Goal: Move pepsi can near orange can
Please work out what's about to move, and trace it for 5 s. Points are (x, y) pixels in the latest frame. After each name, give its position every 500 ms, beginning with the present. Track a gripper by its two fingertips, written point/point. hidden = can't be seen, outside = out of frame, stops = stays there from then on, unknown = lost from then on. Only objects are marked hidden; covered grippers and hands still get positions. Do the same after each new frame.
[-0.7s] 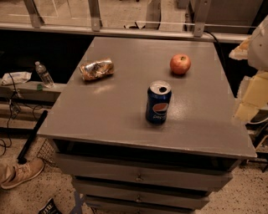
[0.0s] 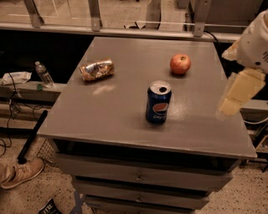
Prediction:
blue pepsi can: (158, 102) (158, 102) (158, 102) (158, 102) (158, 102) (158, 102) (158, 102) (157, 103) (154, 103) (157, 91) (159, 81)
robot gripper: (219, 116)/(224, 56) (192, 106)/(207, 60) (169, 101)/(191, 63) (160, 105)/(184, 65) (155, 108)/(182, 68) (152, 110)/(182, 70) (148, 110)/(175, 74) (146, 107)/(166, 80) (145, 102)/(156, 89) (149, 90)/(160, 76) (151, 81)/(162, 67)

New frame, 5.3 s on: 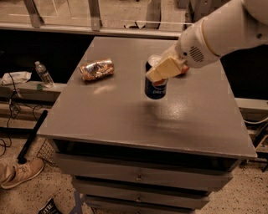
blue pepsi can: (157, 77) (147, 61) (136, 54) (127, 56) (121, 63) (118, 67) (117, 66) (116, 66) (113, 69) stops
robot gripper: (148, 76)/(159, 63) (139, 59)/(150, 47) (128, 51)/(138, 41) (119, 52)/(128, 43) (113, 60)/(123, 50) (109, 65)/(119, 55) (108, 66)/(118, 55) (107, 67)/(117, 56) (102, 72)/(118, 53) (103, 75)/(124, 44) (116, 74)/(134, 43)

